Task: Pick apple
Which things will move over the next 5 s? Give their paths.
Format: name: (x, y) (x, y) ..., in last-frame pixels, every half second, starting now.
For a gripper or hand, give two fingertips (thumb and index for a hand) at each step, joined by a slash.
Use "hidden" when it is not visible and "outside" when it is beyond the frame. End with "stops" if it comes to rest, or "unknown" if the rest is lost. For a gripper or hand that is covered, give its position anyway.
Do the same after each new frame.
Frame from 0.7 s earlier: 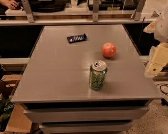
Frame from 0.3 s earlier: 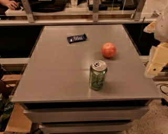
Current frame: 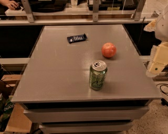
robot gripper: (144, 30)/(149, 75) (135, 30)/(147, 73) (128, 29)/(145, 70) (123, 28)/(142, 67) (118, 26)/(138, 64) (110, 26)/(136, 59) (102, 29)/(135, 54) (96, 34)/(132, 52) (94, 37)/(130, 51) (93, 38)/(129, 50) (97, 41)/(124, 49)

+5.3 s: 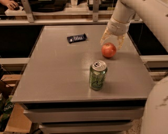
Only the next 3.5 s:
red apple: (109, 50) (105, 52) (98, 58) (71, 89) hidden hidden hidden hidden
robot gripper: (101, 44)/(119, 49) (104, 44)/(116, 48) (109, 43)/(113, 44) (109, 39)/(113, 40) (110, 36)/(113, 38) (110, 36)/(113, 38) (109, 36)/(112, 37) (108, 35)/(111, 37)
human hand: (17, 4)/(18, 6) (17, 4)/(18, 6) (18, 3)/(19, 6) (17, 4)/(18, 6) (16, 4)/(18, 6) (11, 13)/(14, 16) (7, 16)/(10, 18) (4, 14)/(6, 16)

